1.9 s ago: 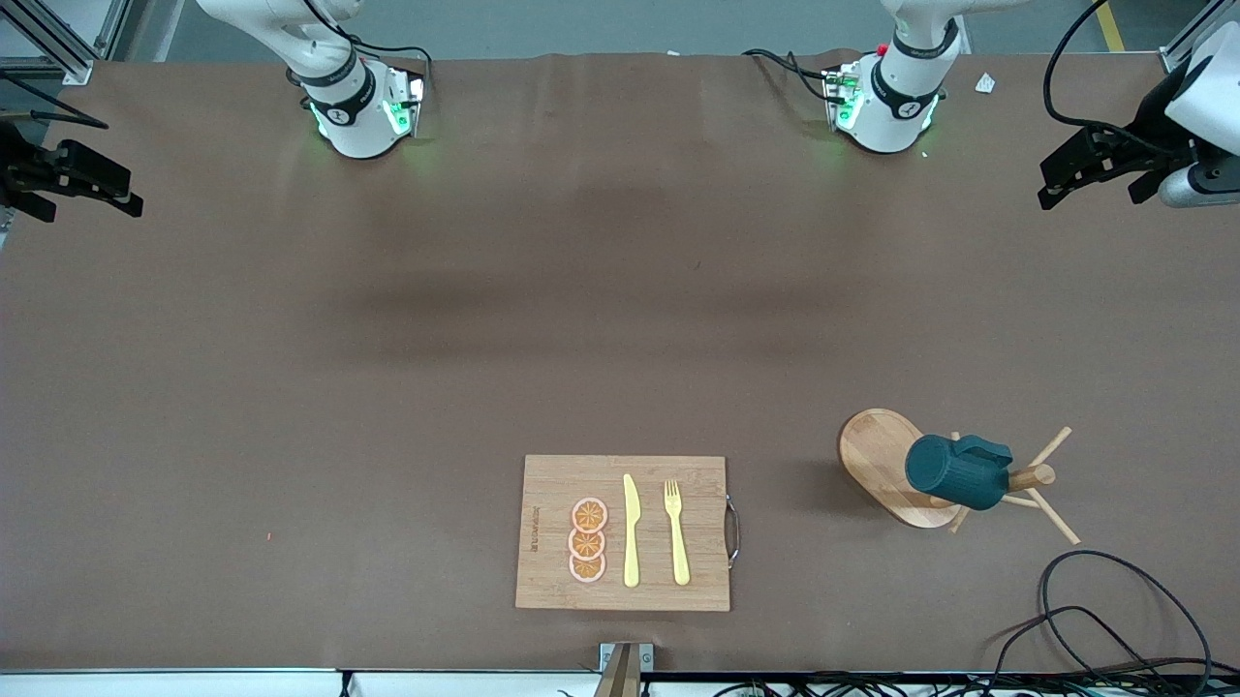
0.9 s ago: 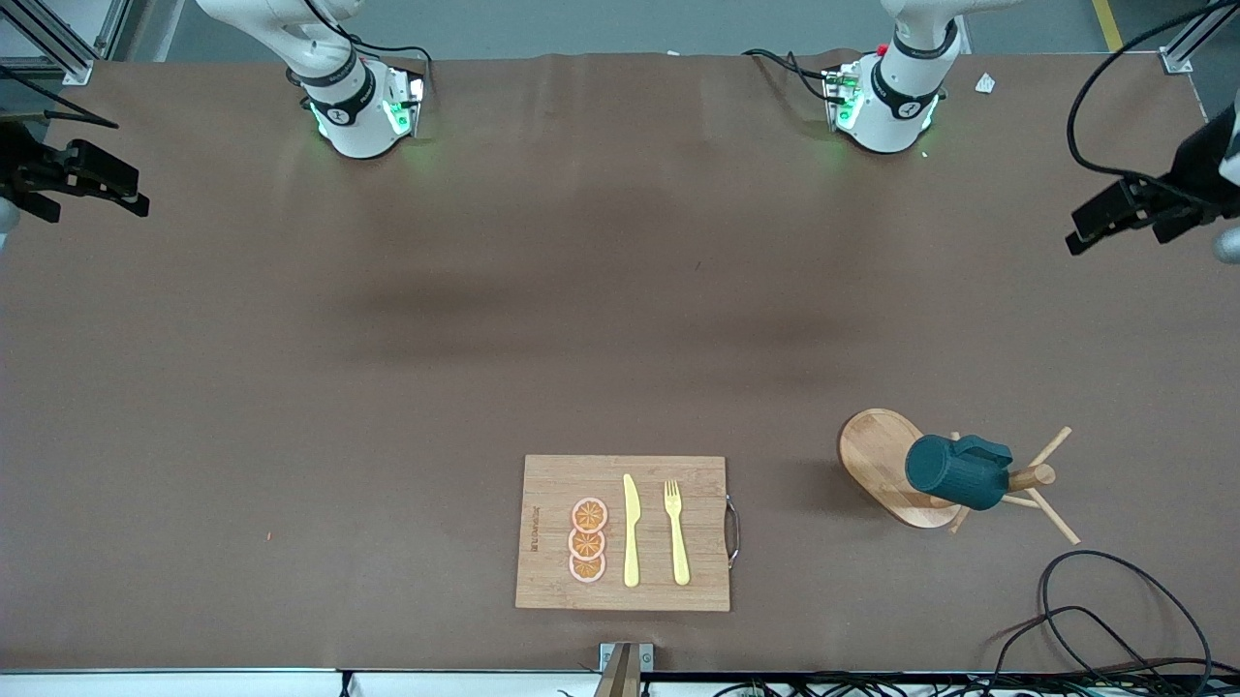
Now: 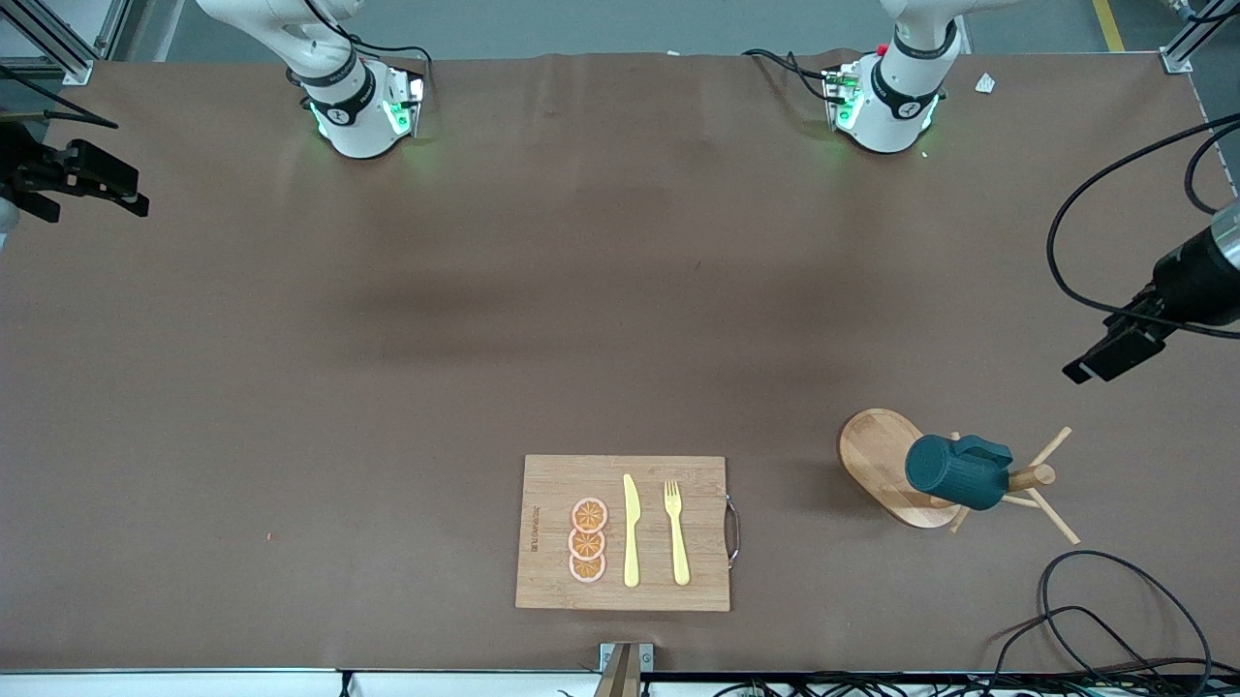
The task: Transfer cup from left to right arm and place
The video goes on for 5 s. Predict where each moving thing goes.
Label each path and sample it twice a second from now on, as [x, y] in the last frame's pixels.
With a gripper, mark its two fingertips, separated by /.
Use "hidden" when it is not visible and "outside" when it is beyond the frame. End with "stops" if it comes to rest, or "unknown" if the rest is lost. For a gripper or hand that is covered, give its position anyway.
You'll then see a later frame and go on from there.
robot's left gripper: [1071, 376]/[1108, 331] [1035, 424]/[1050, 365] [1020, 445]/[1029, 384] [1018, 464]/[1016, 400] [1017, 484]/[1005, 419] [1007, 490]/[994, 426] [991, 496]/[979, 434] [979, 502]/[968, 440] [971, 505]/[961, 444] [965, 506]/[955, 446] [963, 504]/[954, 452]

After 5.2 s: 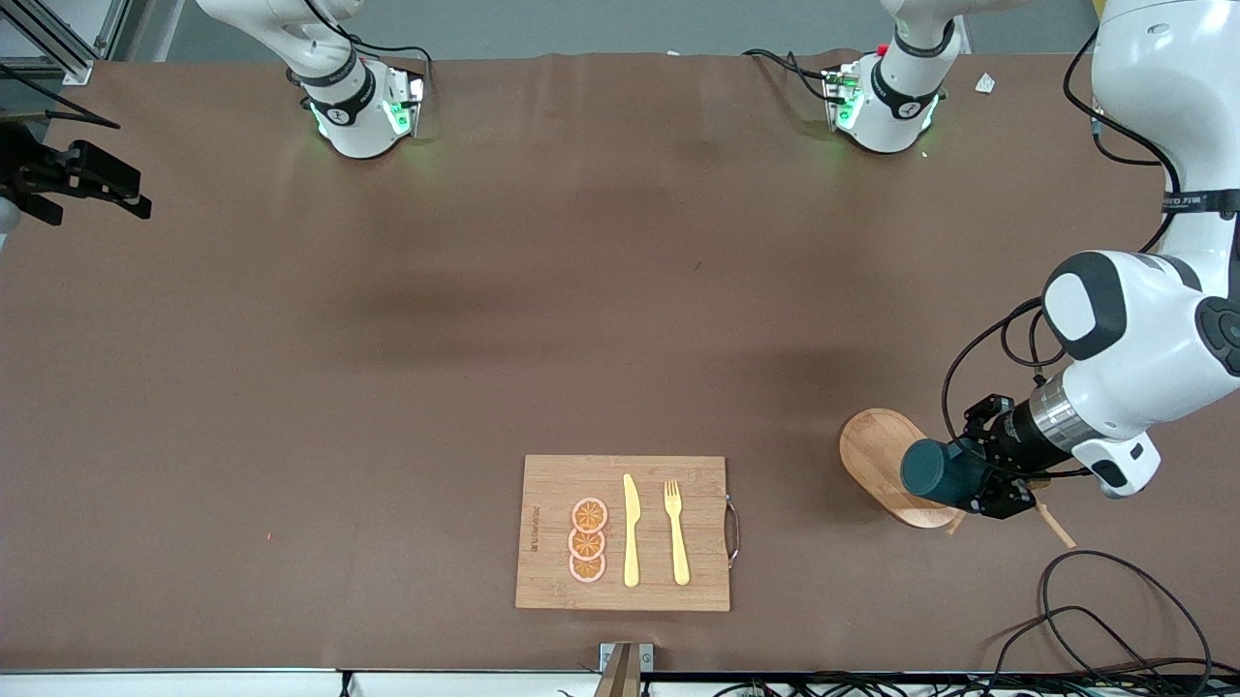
dark teal cup: [949, 474] [921, 462] [847, 432] [727, 388] [647, 363] [606, 359] [575, 358] [556, 360] [529, 351] [516, 339] [519, 339]
robot's left gripper: [963, 505]/[954, 452] [944, 498]/[936, 443] [866, 471]/[867, 416] [715, 410]/[737, 366] [626, 380]/[662, 347] [574, 374]/[616, 349] [549, 365]/[597, 349] [537, 371]/[585, 364] [495, 342]/[541, 347] [495, 340]/[537, 351] [502, 317]/[548, 329]
robot's right gripper: [64, 218]/[146, 211] [64, 218]/[146, 211] [63, 217]/[145, 211] [58, 217]/[141, 210] [62, 225]/[143, 219] [69, 263]/[145, 262] [82, 307]/[153, 307] [87, 309]/[158, 309] [158, 337]/[220, 335] [222, 340]/[283, 343] [288, 331]/[345, 342]

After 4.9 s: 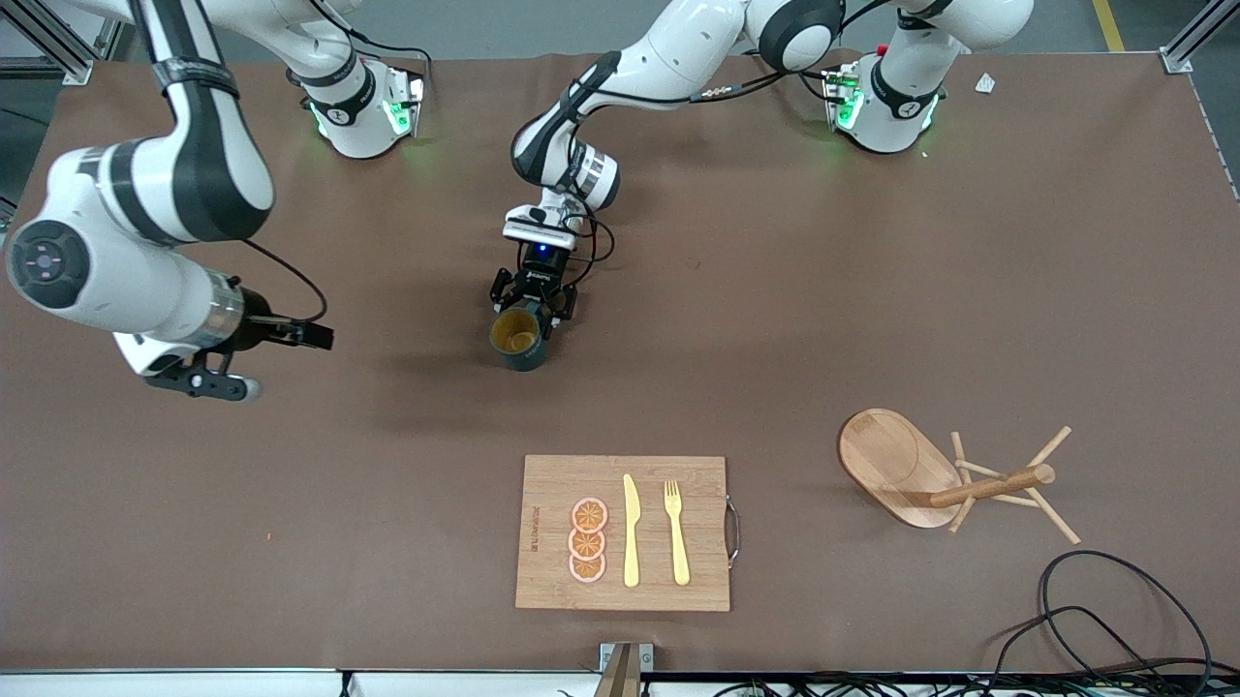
dark teal cup: [519, 339] [519, 339] [519, 339] [519, 339] [519, 339] [519, 339] [519, 336] [519, 334] [470, 337] [389, 347] [324, 361]
robot's left gripper: [501, 327]/[544, 338] [520, 289]/[566, 294] [526, 283]/[572, 285] [527, 260]/[575, 258] [570, 252]/[622, 246] [635, 276]/[688, 256] [716, 314]/[769, 285] [764, 346]/[828, 318] [851, 367]/[924, 341] [931, 343]/[1005, 325] [1042, 272]/[1124, 270]
robot's right gripper: [270, 333]/[328, 342] [323, 329]/[379, 343] [361, 329]/[414, 341] [402, 315]/[454, 327] [436, 311]/[486, 323] [461, 316]/[509, 329] [484, 325]/[510, 332] [497, 330]/[499, 330] [449, 336]/[452, 335] [365, 359]/[367, 357] [304, 378]/[305, 376]

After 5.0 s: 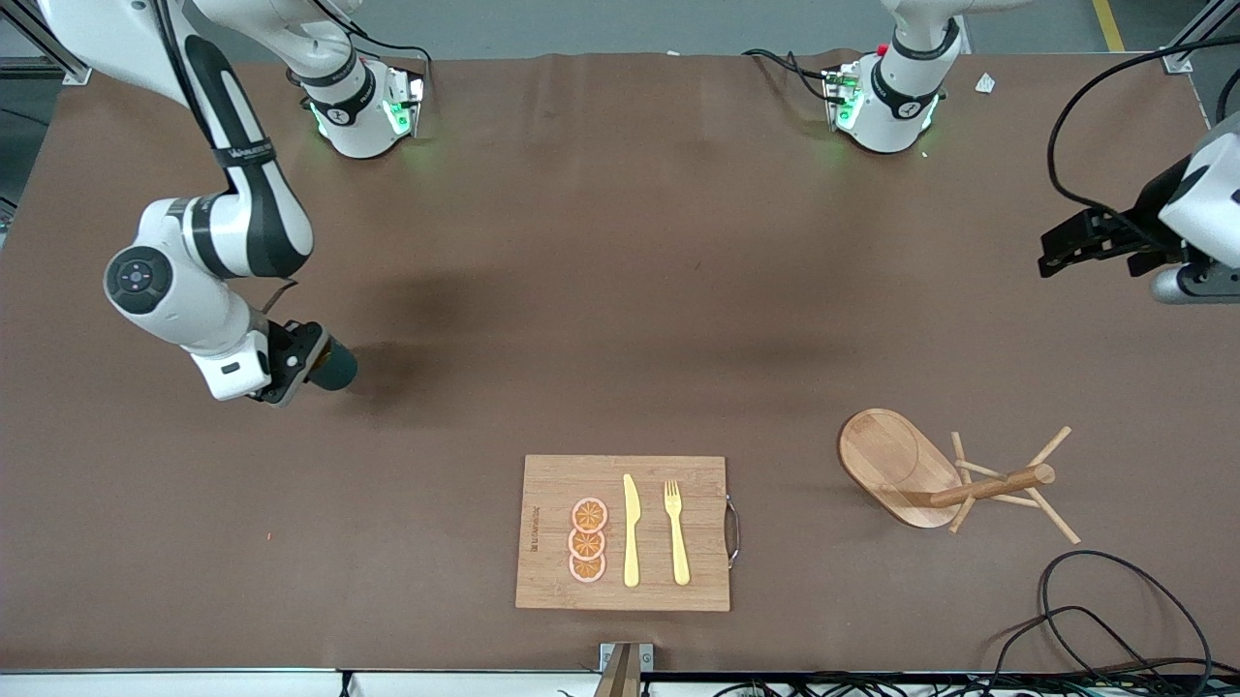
dark teal cup: [322, 362] [289, 382] [286, 390] [277, 383] stops
robot's left gripper: [1045, 270]/[1127, 269] [1089, 252]/[1175, 254] [1083, 253]/[1169, 257] [1064, 251]/[1150, 255] stops
robot's right gripper: [301, 379]/[303, 377] [275, 401]/[276, 398] [275, 412]/[276, 410] [268, 406]/[268, 404] [264, 413]/[267, 391] [226, 400]/[260, 351] [183, 365]/[240, 330] [130, 340]/[203, 332] [86, 320]/[164, 323] [63, 308]/[144, 312] [84, 301]/[162, 302]

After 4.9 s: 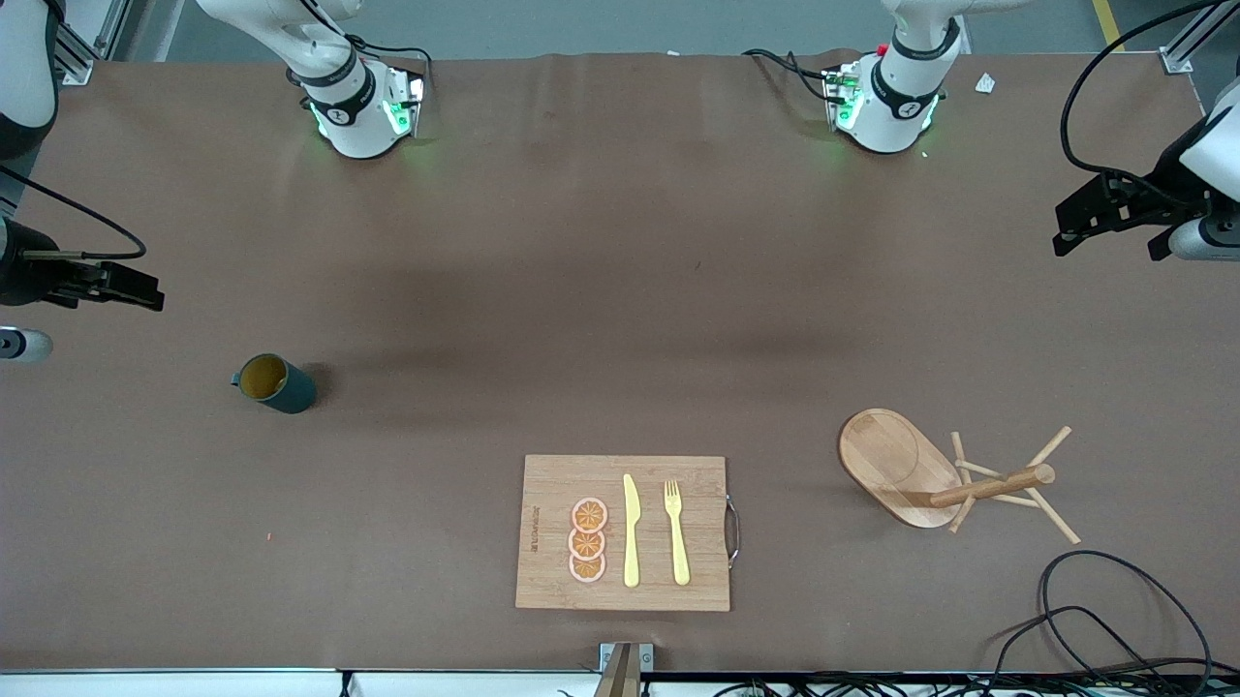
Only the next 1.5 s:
robot's right gripper: [79, 301]/[158, 303] [89, 297]/[166, 299] [93, 264]/[169, 265] [72, 217]/[151, 218]

